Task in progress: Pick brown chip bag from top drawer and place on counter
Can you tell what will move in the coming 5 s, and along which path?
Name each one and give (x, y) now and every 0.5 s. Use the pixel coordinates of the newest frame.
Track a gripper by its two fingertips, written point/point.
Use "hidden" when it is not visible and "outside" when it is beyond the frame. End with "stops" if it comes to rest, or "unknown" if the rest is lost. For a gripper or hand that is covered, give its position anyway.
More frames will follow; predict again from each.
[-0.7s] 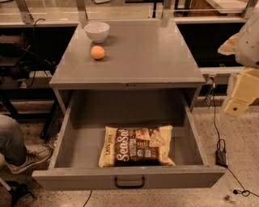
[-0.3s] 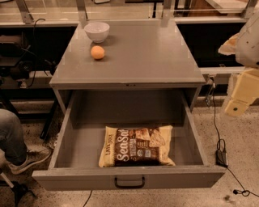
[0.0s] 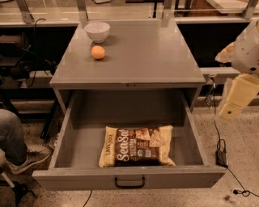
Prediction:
brown chip bag: (137, 146) (137, 146) (137, 146) (137, 146) (137, 146) (137, 146) (137, 146) (137, 146) (137, 146) (139, 142) (146, 132)
robot gripper: (222, 122)/(219, 110) (198, 134)/(197, 121) (176, 140)/(175, 127) (160, 143)/(159, 130) (155, 144)/(154, 131) (148, 145)/(148, 132) (142, 147)/(141, 135) (139, 150)/(138, 137) (139, 149)/(139, 139) (142, 143)/(142, 138) (150, 131)/(150, 127)

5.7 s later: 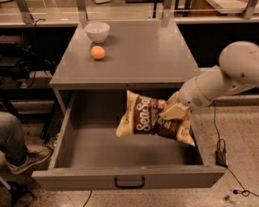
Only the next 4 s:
brown chip bag: (156, 118) (164, 104) (167, 82) (166, 51) (166, 38) (166, 34) (166, 30) (169, 42) (170, 46)
robot gripper: (160, 116)/(161, 112) (169, 102)/(169, 98) (173, 81)/(174, 77) (174, 51)/(175, 48) (173, 38)/(174, 33) (171, 31)/(172, 27) (169, 25)/(170, 21) (166, 34)/(165, 24) (174, 38)/(174, 26)

